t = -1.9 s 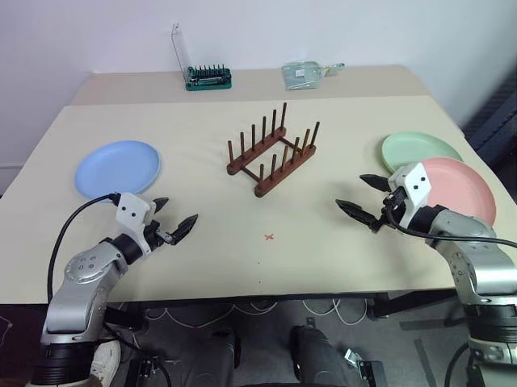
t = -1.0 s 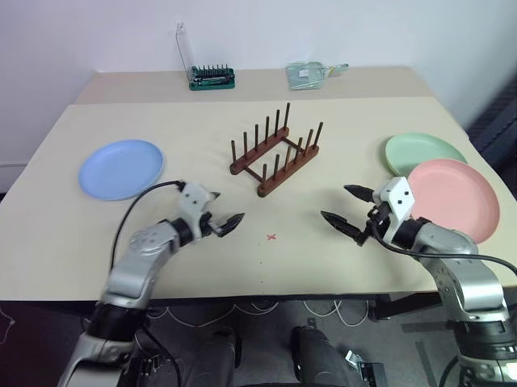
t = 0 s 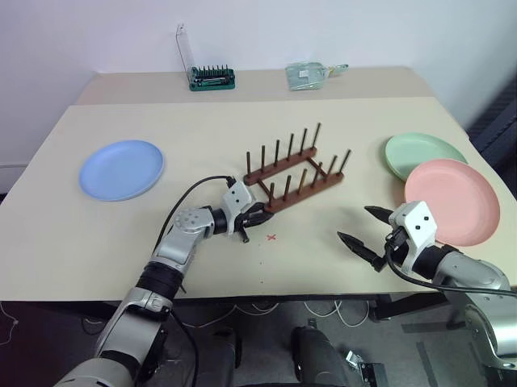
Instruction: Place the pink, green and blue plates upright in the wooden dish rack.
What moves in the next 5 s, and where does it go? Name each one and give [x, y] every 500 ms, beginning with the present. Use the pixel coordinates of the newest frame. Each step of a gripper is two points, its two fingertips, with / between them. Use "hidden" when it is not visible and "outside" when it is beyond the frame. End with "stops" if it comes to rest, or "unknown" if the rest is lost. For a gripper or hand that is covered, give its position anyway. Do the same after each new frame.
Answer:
wooden dish rack: [296, 173] [308, 186] [310, 188] [308, 185] [302, 174] stops
pink plate: [450, 201] [450, 201] [450, 201] [450, 201] [450, 201] [450, 201] [451, 201] [443, 186] [388, 102] [362, 92] [355, 102]
left gripper: [267, 204]/[274, 214] [270, 212]/[275, 230] [263, 230]/[265, 237] [273, 225]/[276, 230] [265, 206]/[268, 210] [268, 207]/[272, 212] [293, 221]/[296, 226] [294, 220]/[297, 226] [297, 220]/[299, 226] [294, 218]/[296, 224] [290, 217]/[292, 223]
right gripper: [364, 207]/[337, 232] [359, 216]/[334, 242] [349, 221]/[343, 229] [345, 210]/[342, 213] [337, 199]/[334, 203] [353, 206]/[348, 210] [407, 216]/[396, 221] [407, 204]/[400, 210] [383, 138]/[370, 143] [368, 115]/[356, 118] [366, 110]/[357, 112]

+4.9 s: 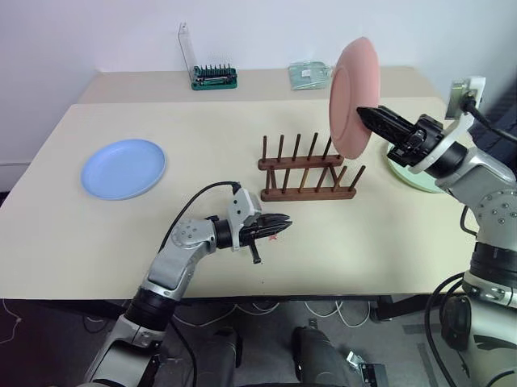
pink plate: [355, 98] [357, 118] [359, 138] [355, 145] [354, 144] [354, 144] [354, 144] [354, 144] [361, 144] [371, 146] [375, 148]
green plate: [423, 160] [423, 160] [423, 160] [423, 160] [427, 159] [489, 87] [432, 79] [341, 92] [320, 116] [317, 139] [316, 143]
left gripper: [290, 217]/[292, 223] [289, 217]/[291, 223] [288, 217]/[290, 223] [289, 217]/[291, 223] [289, 216]/[292, 222] [289, 217]/[291, 223] [289, 218]/[292, 223] [291, 218]/[293, 223] [290, 218]/[292, 223] [287, 215]/[290, 220] [273, 194]/[279, 199]
right gripper: [365, 107]/[356, 109] [371, 121]/[362, 122] [397, 111]/[381, 114] [443, 144]/[411, 156] [427, 176]/[415, 184] [459, 123]/[453, 127] [413, 112]/[405, 115] [344, 117]/[333, 119] [327, 133]/[317, 135] [329, 133]/[308, 145] [359, 94]/[330, 117]

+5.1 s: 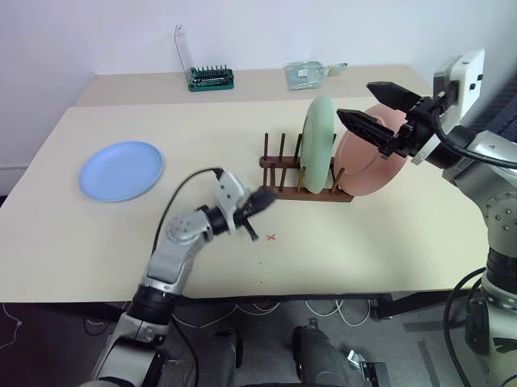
blue plate: [120, 171] [119, 171] [116, 170] [136, 151] [200, 79] [237, 66] [245, 67] [238, 44] [247, 101] [266, 113] [270, 136]
left gripper: [270, 189]/[276, 193] [153, 143]/[175, 149] [114, 180]/[121, 183] [100, 164]/[105, 166] [146, 86]/[150, 84] [178, 68]/[183, 65] [139, 68]/[159, 53] [109, 127]/[147, 127] [177, 168]/[204, 181] [191, 177]/[216, 192] [197, 180]/[221, 196]
right gripper: [367, 84]/[336, 110] [317, 111]/[293, 151] [289, 121]/[270, 161] [285, 126]/[268, 168] [252, 116]/[246, 158] [244, 124]/[244, 144] [241, 128]/[244, 137] [228, 92]/[218, 98] [246, 113]/[234, 114] [264, 112]/[255, 112] [276, 119]/[247, 115]

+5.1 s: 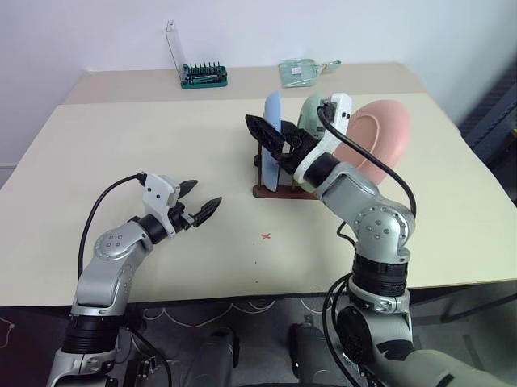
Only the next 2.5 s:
pink plate: [369, 148] [369, 148] [369, 148] [369, 148] [368, 147] [354, 144]
left gripper: [198, 181]/[222, 197] [201, 182]/[224, 198] [210, 184]/[233, 201] [221, 188]/[242, 206] [225, 189]/[246, 207] [224, 191]/[245, 210]
right gripper: [279, 120]/[246, 115] [309, 84]/[272, 101] [354, 82]/[325, 102] [427, 107]/[422, 112] [398, 143]/[393, 150] [414, 162]/[412, 166]

